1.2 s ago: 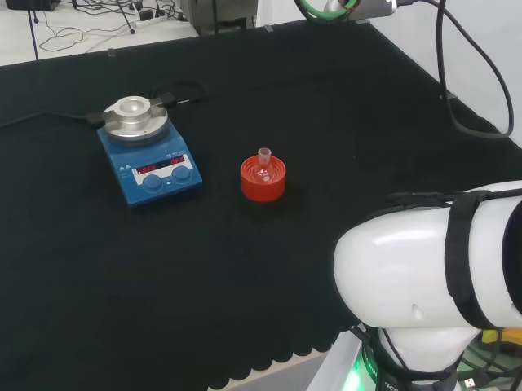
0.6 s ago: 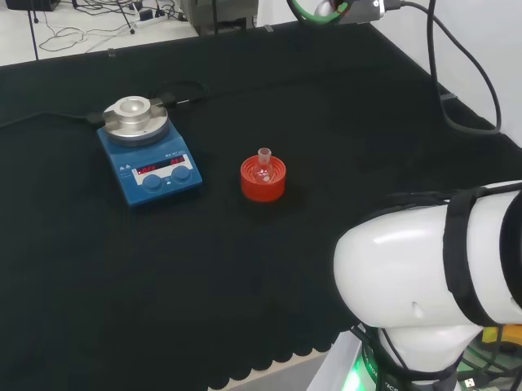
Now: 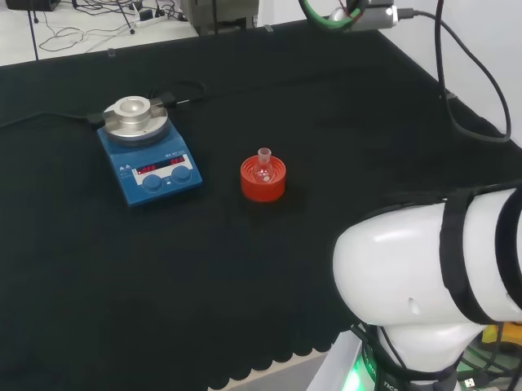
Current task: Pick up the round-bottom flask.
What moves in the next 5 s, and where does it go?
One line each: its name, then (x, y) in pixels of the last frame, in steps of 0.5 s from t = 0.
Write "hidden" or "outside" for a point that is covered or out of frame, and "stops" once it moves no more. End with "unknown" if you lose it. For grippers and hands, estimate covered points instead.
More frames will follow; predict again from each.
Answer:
robot's hand: outside outside (301, 23) (290, 83) (283, 122) (276, 141) (268, 152) (266, 150) (266, 152) stops

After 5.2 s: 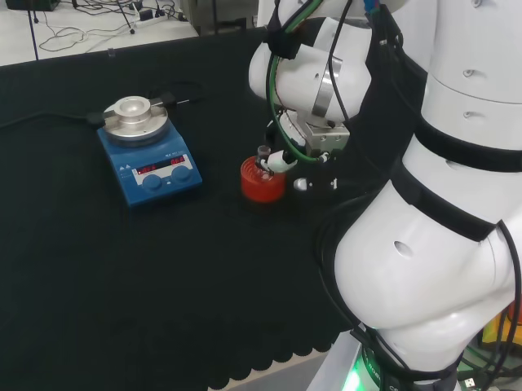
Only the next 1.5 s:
small glass round-bottom flask: (263, 165) (264, 160) (263, 150) (261, 138)
robot's hand: (269, 154) (271, 150) (270, 140) (266, 129)

